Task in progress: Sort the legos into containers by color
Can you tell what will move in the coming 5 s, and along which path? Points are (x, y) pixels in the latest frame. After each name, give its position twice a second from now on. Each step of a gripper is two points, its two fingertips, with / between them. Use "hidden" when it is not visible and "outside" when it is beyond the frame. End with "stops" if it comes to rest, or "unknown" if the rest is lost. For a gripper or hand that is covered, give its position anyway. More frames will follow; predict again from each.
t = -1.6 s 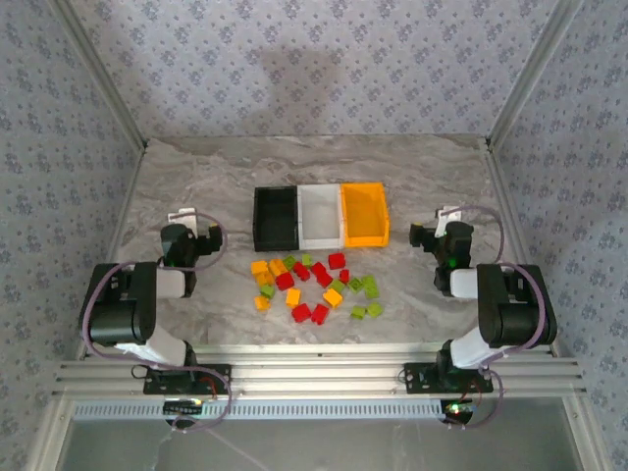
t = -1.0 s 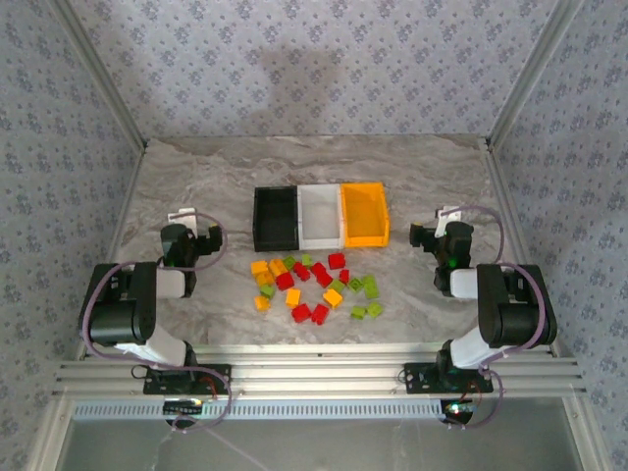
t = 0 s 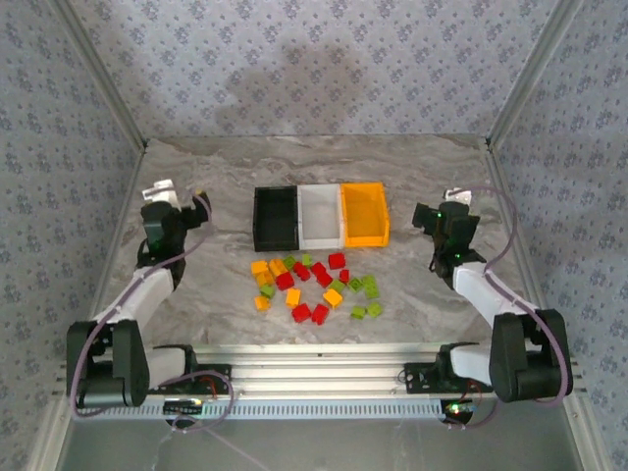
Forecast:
robot's left gripper: (162, 202)/(197, 193) (174, 212)/(192, 186) (215, 249)/(237, 230) (218, 263)/(241, 245) (219, 267)/(243, 248) (219, 267)/(244, 249) (220, 268)/(244, 249) (222, 263)/(246, 245) (218, 264)/(243, 247) (226, 269)/(249, 257) (245, 289)/(272, 286)
robot's right gripper: (427, 206)/(462, 215) (413, 224)/(439, 243) (359, 290)/(382, 289) (346, 291)/(365, 285) (353, 282)/(370, 274) (348, 285)/(365, 276) (346, 288)/(357, 283) (352, 276)/(358, 273) (360, 207)/(367, 206) (356, 205)/(372, 206) (350, 214)/(373, 216)

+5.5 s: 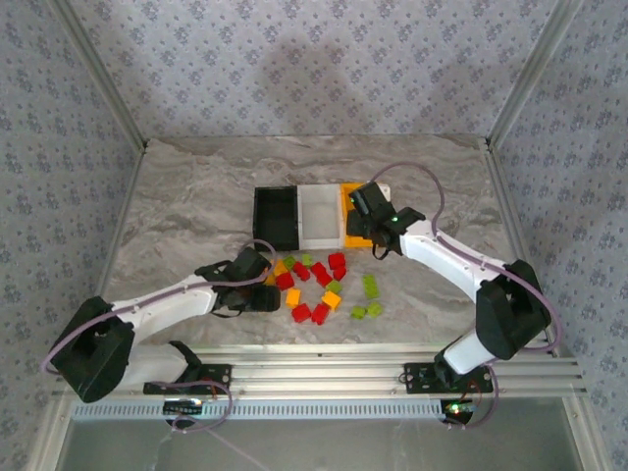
robot's left gripper: (249, 301)/(273, 301) (252, 301)/(265, 301) (251, 301)/(260, 301) (263, 227)/(272, 225) (267, 212)/(276, 210) (262, 206)/(287, 199) (243, 239)/(273, 231) (232, 251)/(262, 241) (228, 254)/(258, 242) (227, 260)/(257, 248) (225, 276)/(255, 264)
robot's right gripper: (356, 222)/(379, 224) (359, 221)/(382, 223) (361, 220)/(385, 222) (365, 225)/(388, 228) (363, 243)/(387, 245) (338, 258)/(365, 260) (334, 262)/(353, 266) (339, 270)/(354, 273) (341, 271)/(350, 273) (338, 249)/(345, 250) (318, 212)/(326, 213)

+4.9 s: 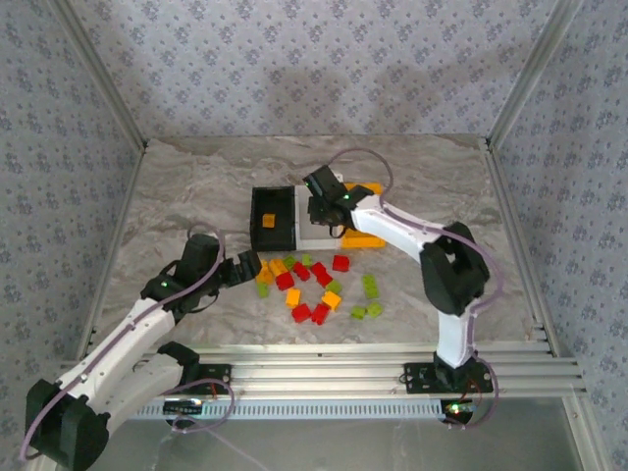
small green lego brick: (263, 289) (263, 289) hidden hidden hidden hidden (362, 228) (357, 230) (356, 231) hidden (356, 231)
long green lego brick: (370, 287) (370, 287) (370, 287) (370, 287) (370, 287) (370, 287) (370, 287) (370, 287) (369, 285) (365, 280) (358, 212)
robot's left gripper: (225, 272)/(255, 261) (234, 280)/(260, 272) (251, 292)/(269, 289) (257, 291)/(265, 289) (269, 266)/(276, 265) (356, 202)/(362, 202) (359, 206)/(377, 205) (330, 208)/(360, 208) (250, 266)/(283, 263) (230, 275)/(262, 267) (225, 282)/(257, 273)
robot's right gripper: (319, 212)/(326, 212) (313, 210)/(333, 210) (328, 221)/(350, 222) (342, 229)/(365, 231) (369, 239)/(391, 244) (390, 262)/(412, 270) (394, 261)/(417, 270) (373, 276)/(398, 282) (364, 283)/(380, 284) (360, 272)/(369, 272) (357, 203)/(366, 204)

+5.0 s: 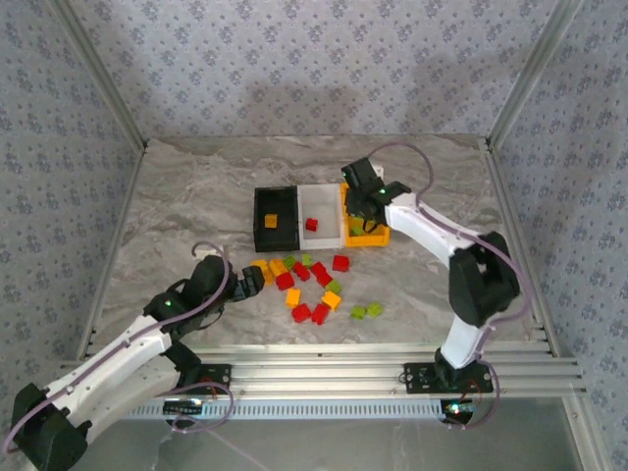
small green lego brick: (358, 312) (358, 312) (358, 312) hidden hidden hidden hidden hidden (357, 211) stops
small green lego brick: (374, 310) (374, 310) (374, 310) hidden hidden hidden (367, 294) stops
robot's left gripper: (225, 282)/(257, 273) (222, 283)/(253, 273) (219, 288)/(250, 277) (216, 291)/(248, 279) (216, 294)/(247, 281) (220, 298)/(250, 284) (223, 297)/(252, 283) (222, 297)/(251, 283) (222, 295)/(251, 281) stops
robot's right gripper: (357, 203)/(366, 204) (351, 203)/(373, 206) (349, 285)/(375, 283) (344, 327)/(367, 321) (350, 323)/(374, 318) (347, 315)/(363, 312) (349, 305)/(362, 303) (363, 209)/(374, 212) (349, 197)/(371, 203) (355, 257)/(382, 262) (354, 287)/(377, 289)

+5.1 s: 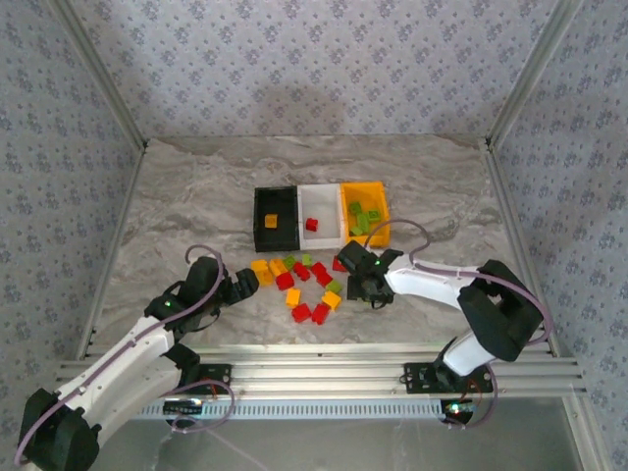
small green lego brick: (367, 294) hidden hidden (359, 214) (355, 217) hidden hidden hidden (353, 218) stops
yellow lego brick: (264, 277) (264, 277) (264, 277) (264, 277) (264, 277) hidden hidden hidden hidden (283, 224) (285, 225)
robot's left gripper: (222, 292)/(251, 279) (222, 295)/(252, 281) (224, 291)/(253, 278) (224, 290)/(254, 277) (233, 280)/(261, 271) (253, 277)/(271, 275) (252, 278)/(269, 276) (248, 282)/(259, 281) (264, 221)/(273, 219) (267, 214)/(290, 210) (246, 254)/(272, 250)
robot's right gripper: (357, 292)/(379, 294) (361, 295)/(376, 296) (361, 247)/(375, 249) (358, 203)/(371, 206) (349, 193)/(373, 199) (350, 213)/(375, 219) (353, 212)/(378, 218) (356, 216)/(382, 222) (356, 230)/(381, 236) (358, 238)/(384, 244) (358, 240)/(384, 246)

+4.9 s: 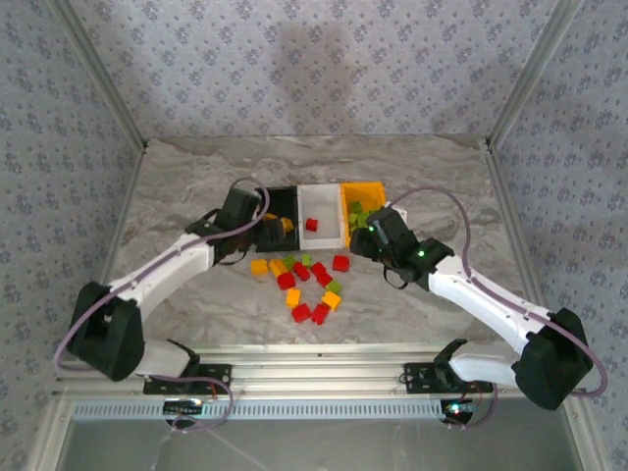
yellow lego brick: (259, 267) hidden hidden hidden hidden hidden (285, 206) (285, 206) (285, 206) (285, 206) hidden
robot's left gripper: (252, 235)/(277, 231) (245, 267)/(268, 263) (252, 268)/(265, 266) (254, 239)/(266, 236) (277, 214)/(289, 211) (271, 206)/(295, 201) (260, 232)/(291, 227) (236, 266)/(267, 260) (228, 274)/(259, 266) (223, 282)/(254, 272) (221, 288)/(251, 279)
robot's right gripper: (358, 238)/(384, 244) (358, 240)/(384, 246) (358, 239)/(384, 245) (360, 243)/(386, 249) (364, 248)/(389, 254) (362, 252)/(388, 259) (332, 278)/(359, 281) (328, 300)/(354, 299) (351, 306)/(367, 306) (309, 258)/(323, 256) (269, 219)/(283, 217)

